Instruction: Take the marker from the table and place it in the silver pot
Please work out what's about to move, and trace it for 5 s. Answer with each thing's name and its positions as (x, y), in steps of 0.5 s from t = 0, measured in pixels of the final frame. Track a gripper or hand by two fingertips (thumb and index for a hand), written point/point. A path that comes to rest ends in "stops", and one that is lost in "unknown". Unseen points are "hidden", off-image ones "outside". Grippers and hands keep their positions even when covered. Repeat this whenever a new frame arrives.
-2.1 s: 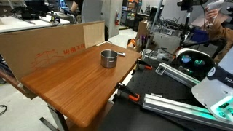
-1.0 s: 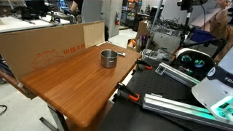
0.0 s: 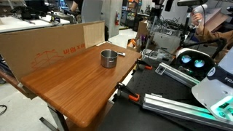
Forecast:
human hand with controller on the left: (197, 13)/(193, 13) (188, 25)/(183, 23) (186, 31)/(181, 29) (188, 26)/(182, 24) (190, 15)/(185, 13) (191, 16)/(186, 14) (192, 20)/(187, 19) (192, 24)/(188, 24) (191, 27)/(187, 29) (189, 30)/(185, 32) (190, 28)/(186, 31)
gripper: (167, 11)/(157, 15) (144, 14)/(138, 19) (130, 24)/(126, 29) (125, 31)/(123, 36) (125, 31)/(122, 36) (125, 33)/(122, 38) (118, 42)/(115, 48) (119, 47)/(115, 51) (120, 49)/(116, 52) (119, 52)/(115, 54) (118, 52)/(115, 54)

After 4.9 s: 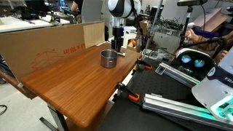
black and white marker: (117, 53) (117, 52) (116, 52) (116, 52) (117, 47) (119, 42) (115, 37) (111, 36) (106, 36) (103, 42) (102, 49)
human hand with controller on the left: (190, 29)/(186, 31) (191, 27)/(187, 29) (194, 23)/(188, 25) (198, 16)/(192, 17) (202, 10)/(196, 11) (206, 4)/(201, 5) (208, 3)/(202, 5) (208, 4)/(203, 6) (208, 8)/(202, 9) (207, 11)/(201, 13) (206, 11)/(200, 13)
gripper: (118, 52)/(115, 54) (116, 53)/(115, 54) (116, 53)/(115, 54) (115, 52)/(114, 53) (118, 48)/(117, 49) (118, 42)/(117, 43) (114, 35)/(113, 36) (110, 35)/(108, 36) (106, 34)/(105, 35) (102, 41)/(100, 43) (101, 48)/(99, 50)

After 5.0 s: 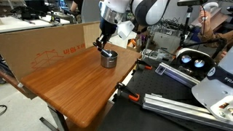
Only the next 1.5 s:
black and white marker: (102, 49) (107, 55) stops
human hand with controller on the left: (206, 11)/(200, 13) (206, 10)/(200, 11) (206, 6)/(201, 7) (207, 2)/(202, 2)
gripper: (101, 48)/(99, 50) (103, 49)/(98, 55) (104, 47)/(97, 55) (108, 45)/(100, 51)

